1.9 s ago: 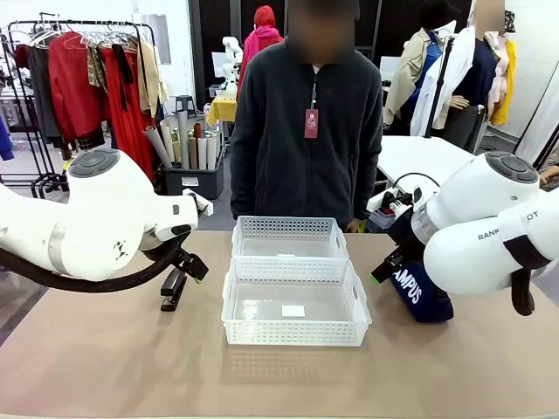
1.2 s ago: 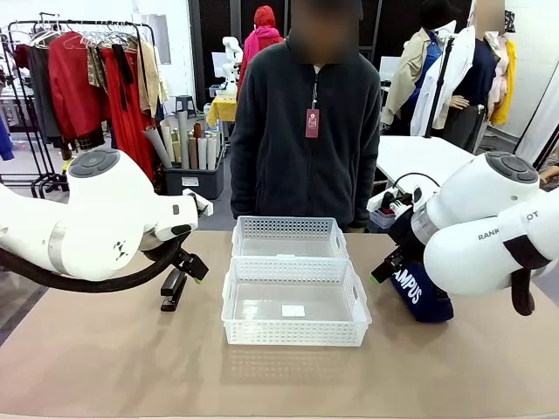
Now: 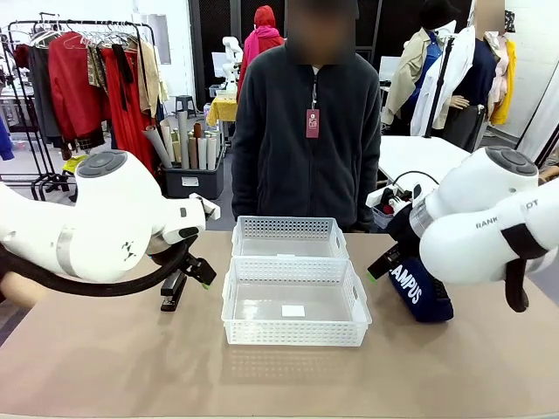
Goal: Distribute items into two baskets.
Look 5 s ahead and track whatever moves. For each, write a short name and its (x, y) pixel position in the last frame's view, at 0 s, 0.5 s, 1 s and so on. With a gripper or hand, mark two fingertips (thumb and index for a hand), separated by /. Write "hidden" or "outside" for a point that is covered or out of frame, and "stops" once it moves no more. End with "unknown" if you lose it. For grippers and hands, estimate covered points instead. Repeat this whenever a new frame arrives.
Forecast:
hand on the right: outside outside (348, 239)/(353, 247) (348, 238)/(352, 246) outside outside (348, 239)/(353, 247) (348, 239)/(352, 247) (347, 239)/(351, 247) (345, 238)/(349, 247) (351, 227)/(357, 235)
robot's left gripper: (209, 285)/(179, 269) (232, 281)/(201, 269) (231, 280)/(201, 269) (231, 281)/(201, 270) (208, 281)/(181, 268) (234, 232)/(209, 241) (233, 193)/(220, 223) (232, 189)/(221, 220) (215, 176)/(210, 214) (198, 134)/(199, 175) (200, 119)/(202, 161)
robot's right gripper: (396, 261)/(370, 277) (389, 247)/(360, 255) (390, 242)/(361, 248) (389, 242)/(360, 249) (384, 244)/(354, 245) (371, 238)/(344, 229) (366, 208)/(350, 185) (367, 207)/(351, 182) (377, 186)/(370, 152) (391, 167)/(394, 125) (400, 166)/(405, 124)

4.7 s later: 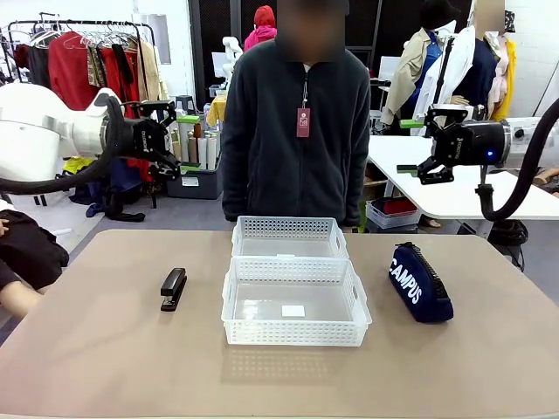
hand on the right: (343, 237)/(348, 246) (356, 220)/(362, 228) (369, 203)/(377, 210) (398, 180)/(408, 195) (396, 189)/(409, 223) (395, 190)/(409, 225) (394, 193)/(409, 226) (391, 191)/(405, 223) (388, 191)/(401, 222) (384, 192)/(396, 221) (383, 193)/(396, 222)
robot's right gripper: (397, 168)/(401, 125) (400, 165)/(405, 123) (400, 166)/(405, 123) (400, 166)/(405, 123) (400, 166)/(405, 123) (400, 166)/(405, 123) (400, 166)/(405, 123) (401, 160)/(399, 120) (417, 169)/(397, 142) (445, 206)/(411, 191) (454, 216)/(417, 204)

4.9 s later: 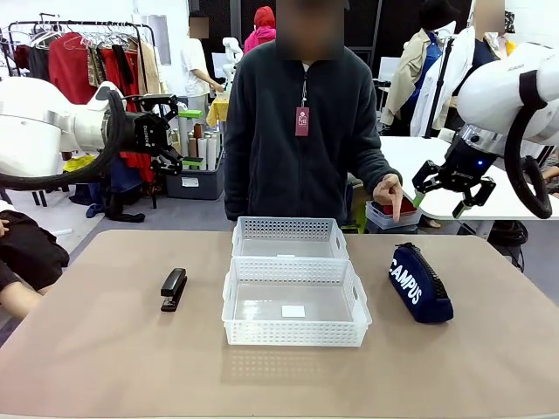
navy CAMPUS pencil case: (420, 283) (420, 283) (420, 283) (420, 283) (420, 283) (420, 283) (420, 283) (421, 282) (422, 281) (424, 271) (429, 233)
hand on the right: (383, 193)/(396, 222) (383, 194)/(396, 223) (382, 196)/(394, 225) (381, 198)/(393, 227) (380, 199)/(391, 229) (381, 199)/(393, 229) (382, 199)/(394, 229) (383, 199)/(396, 230) (381, 196)/(395, 226) (375, 190)/(388, 209) (360, 202)/(369, 210)
robot's right gripper: (454, 216)/(417, 205) (454, 216)/(418, 205) (468, 219)/(427, 217) (467, 228)/(428, 234) (457, 233)/(418, 240) (447, 245)/(409, 249) (447, 259)/(410, 262) (433, 267)/(408, 269) (426, 267)/(418, 268) (425, 255)/(421, 255) (431, 217)/(426, 216)

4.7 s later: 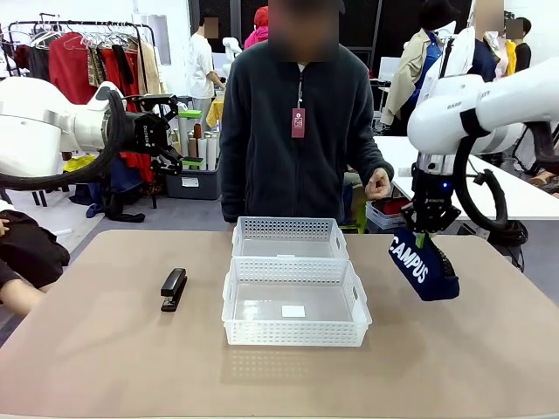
navy CAMPUS pencil case: (424, 264) (432, 213) (434, 164) (430, 134) (431, 132) (431, 132) (431, 132) (431, 133) (429, 135) (428, 137) (412, 136)
hand on the right: (370, 186)/(382, 194) (353, 213)/(361, 221) (341, 231)/(345, 239) (337, 232)/(341, 241) (342, 206)/(347, 215) (334, 174)/(339, 193) (314, 187)/(315, 218) (314, 187)/(315, 219) (316, 184)/(317, 217) (318, 181)/(318, 216) (318, 180)/(318, 215)
robot's right gripper: (425, 245)/(421, 245) (437, 193)/(432, 193) (437, 141)/(432, 140) (440, 112)/(435, 111) (440, 113)/(434, 112) (440, 113)/(434, 112) (440, 113)/(434, 112) (440, 113)/(434, 112) (440, 113)/(434, 112) (438, 116)/(433, 115) (425, 115)/(421, 115)

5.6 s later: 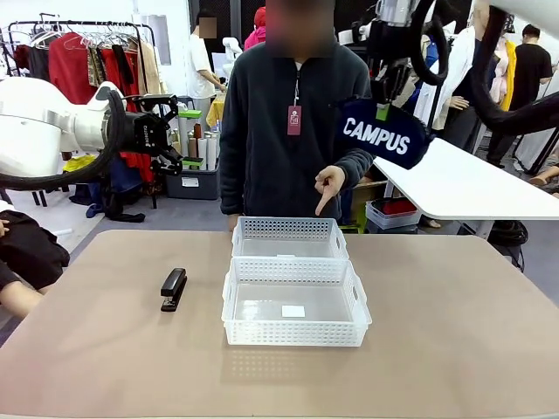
navy CAMPUS pencil case: (383, 133) (344, 141) (323, 159) (316, 170) (313, 174) (312, 175) (312, 175) (312, 175) (312, 175) (310, 178) (298, 198)
hand on the left: (244, 230)/(238, 238) (245, 224)/(238, 232) (259, 185)/(242, 181) (268, 157)/(243, 146) (267, 150)/(243, 142) (266, 147)/(241, 141) (259, 158)/(248, 160) (260, 186)/(258, 204) (262, 199)/(262, 225) (261, 198)/(261, 223) (261, 195)/(259, 220)
hand on the right: (317, 179)/(317, 215) (318, 178)/(318, 213) (327, 190)/(330, 211) (334, 206)/(339, 218) (336, 221)/(341, 230) (336, 227)/(341, 235) (335, 227)/(341, 235) (333, 227)/(339, 235) (331, 229)/(336, 237) (332, 230)/(337, 238) (337, 229)/(342, 237)
robot's right gripper: (383, 117)/(381, 118) (342, 120)/(341, 122) (326, 147)/(325, 149) (315, 158)/(315, 160) (316, 160)/(315, 162) (316, 160)/(315, 162) (316, 160)/(315, 162) (316, 160)/(315, 162) (316, 160)/(315, 162) (315, 161)/(314, 163) (302, 183)/(302, 186)

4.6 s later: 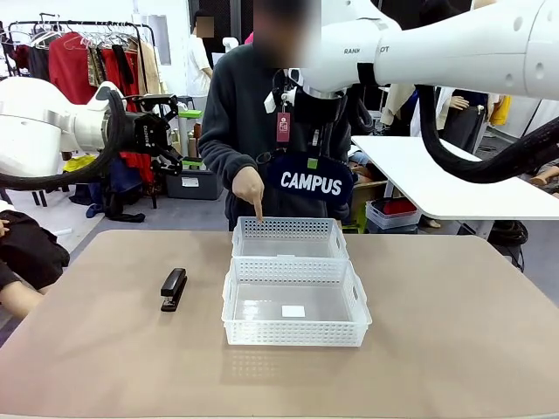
navy CAMPUS pencil case: (309, 179) (295, 203) (291, 223) (297, 238) (299, 244) (297, 247) stops
hand on the left: (260, 197)/(260, 223) (261, 195)/(259, 220) (266, 187)/(262, 210) (263, 191)/(259, 216) (261, 194)/(257, 219) (259, 195)/(255, 220) (242, 210)/(237, 229) (224, 225)/(218, 238) (218, 235)/(211, 244) (229, 237)/(223, 246) (230, 238)/(224, 247)
robot's right gripper: (314, 164)/(313, 166) (300, 189)/(300, 191) (293, 210)/(293, 212) (298, 225)/(298, 228) (300, 232)/(300, 234) (297, 234)/(297, 238) (294, 226)/(294, 239) (294, 217)/(291, 236) stops

